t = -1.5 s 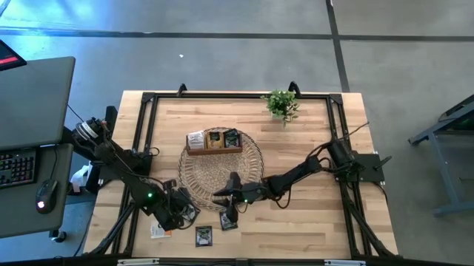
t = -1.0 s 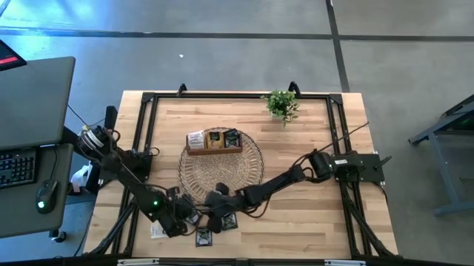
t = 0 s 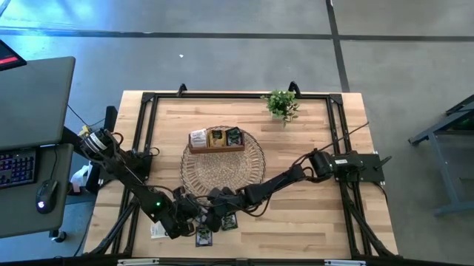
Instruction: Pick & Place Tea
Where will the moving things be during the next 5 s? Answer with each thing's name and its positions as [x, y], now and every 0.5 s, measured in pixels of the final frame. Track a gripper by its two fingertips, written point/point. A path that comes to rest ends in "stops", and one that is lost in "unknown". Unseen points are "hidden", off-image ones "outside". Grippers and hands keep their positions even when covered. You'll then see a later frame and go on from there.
dark green tea packet: [203, 216] [219, 194] [234, 172] [237, 147] [234, 136] stops
robot's left gripper: [198, 211]/[198, 211] [202, 213]/[202, 213] [197, 200]/[197, 200] [197, 200]/[197, 200] [197, 200]/[197, 200] [197, 200]/[197, 200] [197, 200]/[197, 200] [198, 200]/[198, 200] [195, 206]/[195, 206] [201, 220]/[201, 228] [202, 222]/[202, 230]
robot's right gripper: [205, 216]/[207, 213] [207, 217]/[207, 217] [221, 184]/[221, 184] [243, 144]/[243, 144] [234, 138]/[234, 138] [236, 139]/[237, 138] [232, 139]/[236, 135] [233, 206]/[233, 202] [225, 224]/[224, 217] [219, 225]/[220, 218] [218, 228]/[219, 222]

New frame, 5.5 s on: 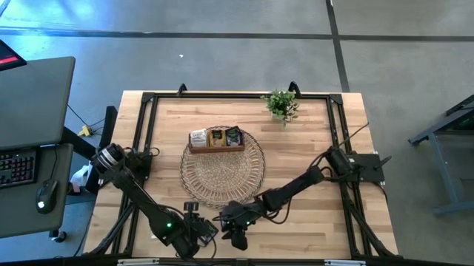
dark green tea packet: [207, 233] [207, 233] [209, 232] [213, 230] [218, 228] hidden hidden hidden [229, 227] stops
robot's left gripper: [201, 223]/[200, 231] [195, 237]/[193, 246] [200, 237]/[197, 245] [204, 231]/[202, 239] [212, 229]/[209, 237] [221, 219]/[219, 227] [224, 216]/[222, 224] [208, 208]/[207, 217] [206, 212]/[206, 221] [217, 212]/[218, 220] [220, 216]/[221, 224]
robot's right gripper: [222, 239]/[222, 233] [224, 241]/[224, 234] [223, 236]/[223, 230] [222, 226]/[223, 219] [224, 228]/[226, 222] [230, 229]/[232, 223] [231, 230]/[231, 227] [230, 229]/[230, 229] [238, 235]/[238, 233] [241, 235]/[238, 229] [236, 228]/[233, 223]

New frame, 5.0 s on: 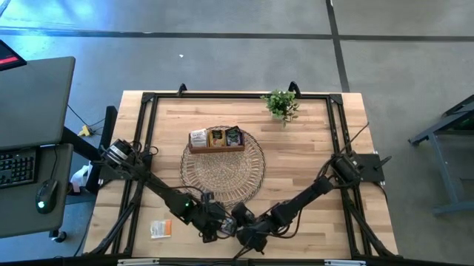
dark green tea packet: [229, 226] [229, 225] [237, 219] [244, 215] stops
dark green tea packet: [230, 225] [231, 223] [235, 213] [242, 173] [241, 147] [231, 155] [223, 162] stops
robot's left gripper: [220, 216]/[221, 224] [220, 218]/[221, 226] [221, 216]/[222, 224] [216, 206]/[218, 214] [201, 177]/[204, 185] [189, 163]/[193, 170] [187, 161]/[192, 168] [177, 148]/[182, 154] [191, 165]/[194, 170] [204, 163]/[207, 168] [208, 162]/[211, 167]
robot's right gripper: [236, 228]/[233, 223] [234, 225]/[232, 223] [240, 217]/[239, 217] [250, 165]/[250, 165] [252, 134]/[251, 134] [238, 140]/[237, 140] [235, 136]/[235, 136] [243, 149]/[243, 148] [233, 162]/[233, 162] [227, 169]/[228, 165] [230, 166]/[233, 164]

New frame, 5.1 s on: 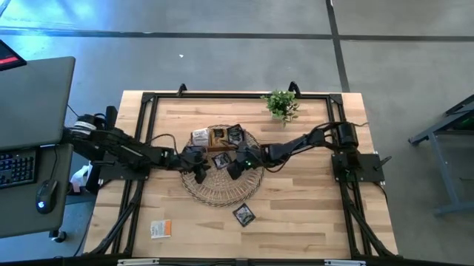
dark green tea packet: [244, 215] [244, 215] [244, 215] [244, 215] [244, 215] [244, 215] [244, 215] [244, 215] [245, 216] [247, 218] [247, 225]
dark green tea packet: [222, 160] [225, 159] [225, 158] [231, 146] [236, 133] [239, 129] stops
robot's right gripper: [230, 165]/[233, 162] [230, 161]/[233, 159] [232, 158]/[233, 158] [238, 151]/[238, 151] [247, 128]/[247, 128] [245, 128]/[245, 128] [240, 142]/[240, 136] [239, 204]/[238, 198] [247, 222]/[245, 216] [254, 219]/[252, 213] [259, 226]/[258, 226]

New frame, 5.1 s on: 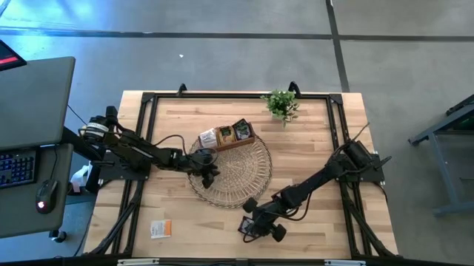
robot's left gripper: [218, 168]/[220, 173] [222, 173]/[224, 178] [223, 186]/[223, 190] [225, 205]/[224, 210] [235, 221]/[235, 221] [240, 221]/[240, 221] [240, 223]/[240, 223] [240, 225]/[240, 225] [240, 225]/[240, 225] [240, 225]/[240, 225] [242, 221]/[242, 221]
robot's right gripper: [257, 227]/[257, 226] [249, 220]/[249, 220] [242, 212]/[241, 210] [253, 230]/[252, 226] [261, 227]/[260, 220] [254, 222]/[252, 215] [259, 224]/[257, 220] [254, 218]/[253, 215] [253, 216]/[252, 210] [257, 217]/[259, 214] [256, 218]/[260, 214]

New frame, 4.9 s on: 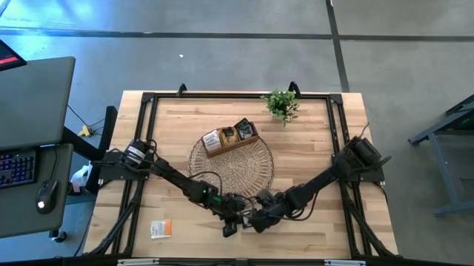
dark green tea packet: [249, 220] [250, 219] [250, 219] [255, 185] [254, 136] hidden hidden hidden hidden [245, 131] [245, 131]
robot's left gripper: [242, 222]/[242, 222] [247, 221]/[247, 221] [243, 222]/[243, 222] [243, 222]/[243, 222] [228, 195]/[228, 195] [194, 155]/[194, 155] [186, 149]/[186, 149] [186, 150]/[186, 150] [185, 158]/[185, 158] [173, 213]/[173, 213] [162, 227]/[162, 227]
robot's right gripper: [257, 217]/[261, 214] [254, 217]/[258, 214] [254, 215]/[254, 214] [258, 188]/[258, 188] [254, 136]/[254, 136] [251, 122]/[251, 122] [243, 128]/[243, 128] [246, 131]/[245, 131] [246, 128]/[244, 123] [231, 176]/[230, 169] [231, 184]/[229, 177]

